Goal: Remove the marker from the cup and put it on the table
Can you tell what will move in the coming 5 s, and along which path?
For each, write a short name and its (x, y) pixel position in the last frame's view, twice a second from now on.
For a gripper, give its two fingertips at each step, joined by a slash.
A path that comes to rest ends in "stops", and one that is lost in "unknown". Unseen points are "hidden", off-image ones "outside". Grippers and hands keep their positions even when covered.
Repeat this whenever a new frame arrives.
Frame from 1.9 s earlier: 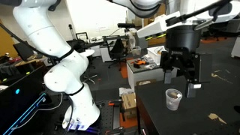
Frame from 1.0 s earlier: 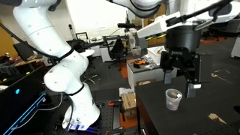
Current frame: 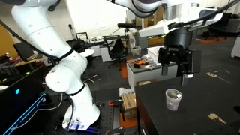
gripper: (185, 85)/(166, 76) (183, 79)/(165, 72) (186, 79)/(168, 72) (180, 79)/(165, 72) (180, 77)/(166, 70) (179, 78)/(167, 71) (183, 82)/(172, 74) (185, 85)/(174, 76) (182, 85)/(172, 76) (179, 87)/(170, 79) (177, 91)/(170, 83)

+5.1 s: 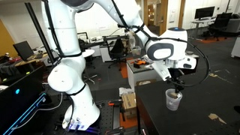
gripper: (177, 92)/(170, 84) (179, 97)/(171, 90) (182, 95)/(175, 89) (178, 96)/(174, 92) (173, 99)/(168, 94) (174, 98)/(169, 93) (175, 98)/(170, 93) (178, 99)/(174, 94) (180, 99)/(176, 94) (179, 99)/(177, 96) (179, 99)/(177, 97)

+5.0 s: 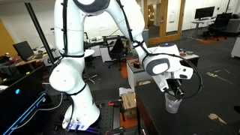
white marker: (174, 103) (172, 102) (171, 100) (172, 96) (172, 89) (170, 82) (161, 80) (156, 81) (158, 83) (162, 85) (164, 84)
gripper: (179, 99)/(177, 97) (178, 98)/(176, 96) (177, 95)/(175, 93) (177, 91)/(175, 89) (178, 83)/(176, 81) (175, 75)/(173, 74) (164, 74)/(162, 73) (160, 75)/(158, 74) (163, 79)/(161, 78) (167, 81)/(165, 80) (170, 80)/(168, 79)

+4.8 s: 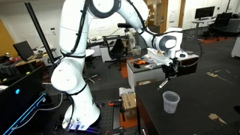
white marker: (164, 84) (166, 84) (169, 85) (171, 89) (171, 94) stops
gripper: (169, 80)/(167, 79) (172, 81)/(170, 80) (175, 81)/(173, 80) (177, 84)/(174, 83) (178, 89)/(172, 85) (182, 89)/(171, 83) (183, 82)/(173, 76) (182, 77)/(171, 72) (179, 80)/(168, 74) (172, 83)/(161, 75) (169, 85)/(157, 77)

